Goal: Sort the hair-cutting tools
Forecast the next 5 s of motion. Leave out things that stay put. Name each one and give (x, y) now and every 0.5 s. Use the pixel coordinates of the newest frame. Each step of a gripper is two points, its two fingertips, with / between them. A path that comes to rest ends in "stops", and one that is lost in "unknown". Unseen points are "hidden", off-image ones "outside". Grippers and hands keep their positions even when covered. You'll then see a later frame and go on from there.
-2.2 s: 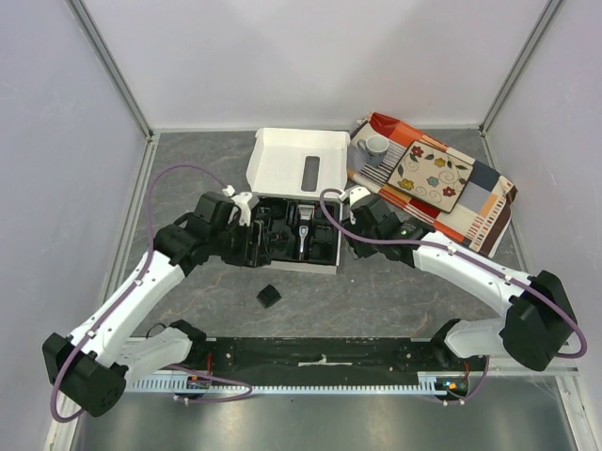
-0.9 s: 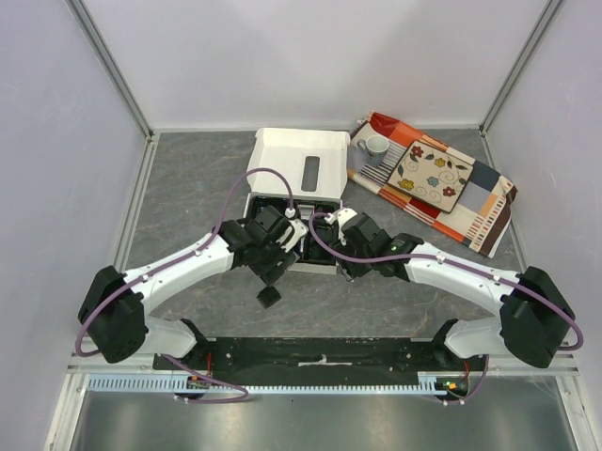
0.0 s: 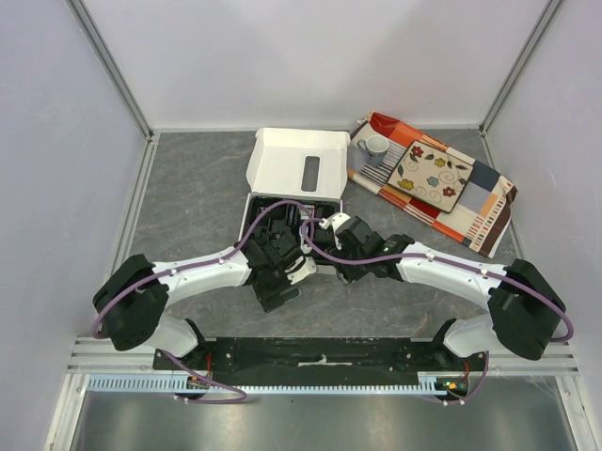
robot's left gripper: (261, 282)/(272, 307) (263, 287)/(273, 309) (265, 291)/(273, 307) (274, 262)/(283, 278) (267, 241)/(282, 252) (268, 240)/(285, 247) (269, 238)/(286, 244) (269, 236)/(286, 242) (268, 242)/(285, 248) stops
robot's right gripper: (338, 277)/(352, 268) (337, 274)/(351, 265) (338, 274)/(352, 265) (341, 273)/(356, 263) (350, 262)/(367, 254) (352, 259)/(371, 252) (353, 260)/(372, 253) (354, 263)/(373, 256) stops

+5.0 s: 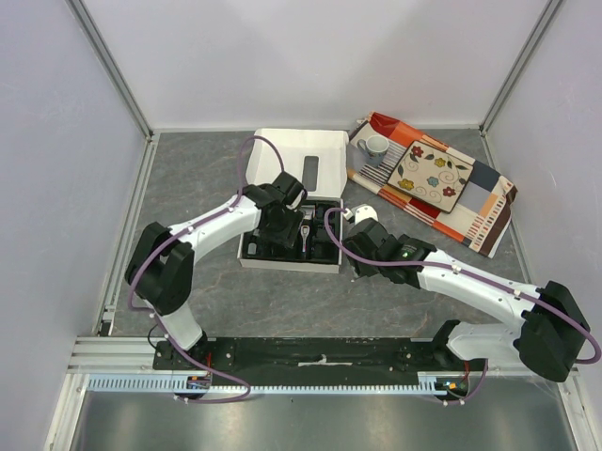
robot's left gripper: (270, 240)/(290, 247) (281, 231)/(281, 231) (278, 243)/(278, 243) (278, 248)/(278, 248) (279, 244)/(279, 244) (273, 230)/(280, 232) (270, 254)/(279, 257) (272, 264)/(279, 268) (275, 272)/(282, 276) stops
robot's right gripper: (352, 266)/(371, 259) (351, 267)/(370, 260) (350, 267)/(369, 260) (351, 269)/(370, 262) (349, 268)/(370, 261) (376, 236)/(404, 235) (389, 242)/(418, 240) (383, 239)/(411, 232) (391, 244)/(417, 237) (390, 245)/(410, 240) (389, 244)/(409, 245)

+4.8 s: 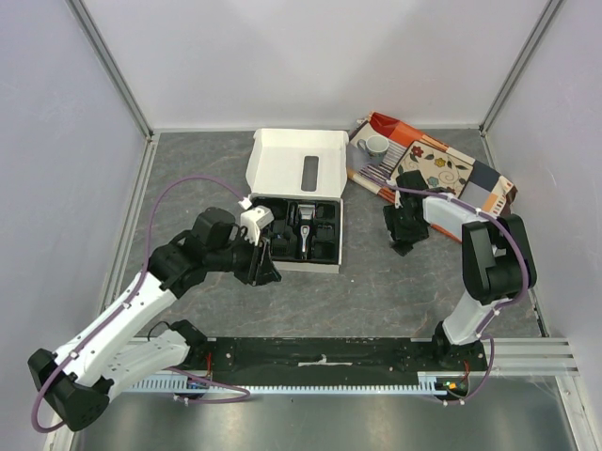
black clipper guard comb: (402, 246) (394, 250) (394, 251) (391, 251) (381, 243) (350, 217) (330, 225) (320, 230) stops
robot's right gripper: (390, 245)/(410, 243) (383, 245)/(405, 248) (381, 249)/(405, 247) (382, 249)/(400, 246) (370, 242)/(387, 236) (333, 214)/(348, 203) (325, 231)/(334, 216) (318, 237)/(325, 221) stops

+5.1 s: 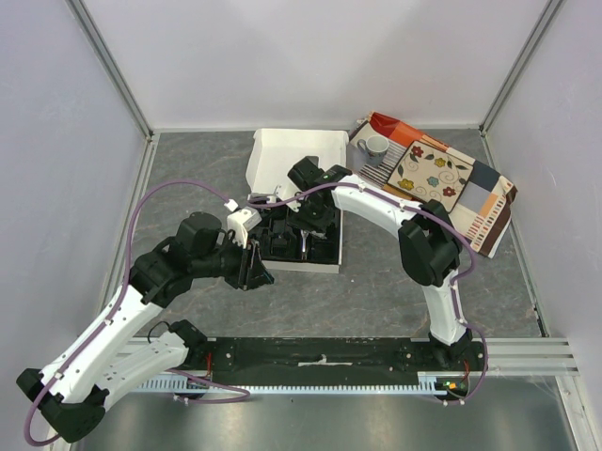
robot's left gripper: (267, 276)/(274, 280) (267, 277)/(274, 281) (267, 277)/(274, 281) (267, 277)/(274, 281) (267, 277)/(274, 281) (267, 277)/(274, 281) (267, 277)/(274, 281) (267, 277)/(274, 281) (267, 274)/(274, 279) (262, 247)/(277, 254) (240, 221)/(272, 225)
robot's right gripper: (316, 238)/(323, 220) (315, 238)/(323, 218) (311, 221)/(317, 210) (318, 225)/(318, 225) (320, 231)/(320, 231) (320, 229)/(320, 229) (322, 220)/(322, 220) (323, 228)/(323, 228) (322, 222)/(322, 221) (339, 178)/(359, 170) (387, 172)/(424, 171)

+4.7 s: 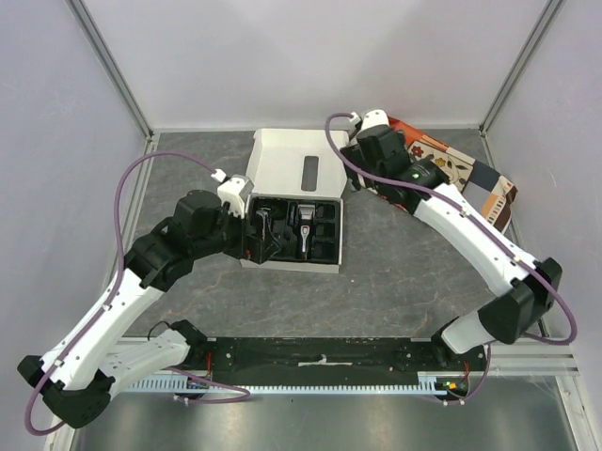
white hair clipper box with hinged lid: (293, 200) (293, 200) (293, 200) (293, 200) (293, 200) (293, 198) (292, 194) (290, 204) (288, 222) stops
robot's left gripper: (251, 236)/(280, 246) (225, 205)/(255, 201) (218, 184)/(219, 184) (236, 184)/(236, 184) (239, 165)/(239, 165) (259, 169)/(259, 169) (266, 168)/(266, 168) (262, 153)/(262, 153) (258, 175)/(258, 175) (245, 191)/(245, 191) (233, 205)/(233, 205)
robot's right gripper: (356, 174)/(392, 165) (403, 177)/(439, 181) (409, 192)/(409, 192) (370, 189)/(370, 189) (347, 175)/(347, 175) (336, 171)/(336, 171) (329, 168)/(329, 168) (327, 153)/(327, 153) (329, 176)/(329, 176) (344, 186)/(344, 186) (354, 195)/(354, 195)

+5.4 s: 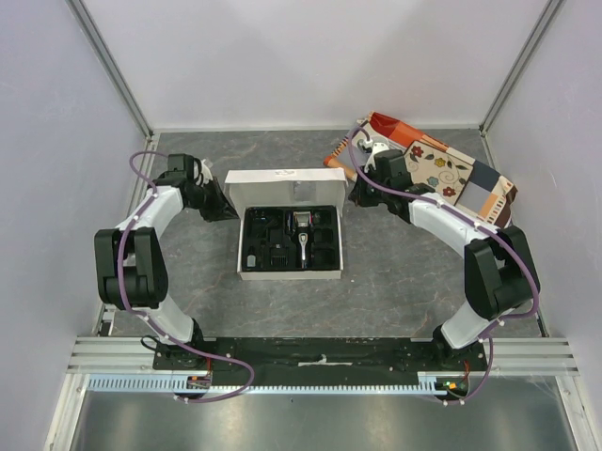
white hair clipper box with hinged lid: (288, 224) (288, 226) (288, 236) (289, 241) (289, 241) (290, 241) (290, 244) (290, 246) stops
robot's left gripper: (239, 216)/(239, 216) (240, 219)/(240, 219) (240, 220)/(240, 220) (227, 224)/(227, 224) (228, 186)/(228, 186) (252, 222)/(252, 222) (248, 252)/(248, 252) (255, 259)/(255, 259) (236, 239)/(236, 239) (225, 257)/(225, 257) (230, 263)/(230, 263)
robot's right gripper: (349, 197)/(349, 197) (341, 201)/(341, 201) (339, 207)/(339, 207) (355, 213)/(355, 213) (342, 177)/(342, 177) (330, 226)/(330, 226) (335, 250)/(335, 250) (333, 255)/(333, 255) (348, 245)/(348, 245) (361, 258)/(361, 258) (359, 264)/(359, 264)

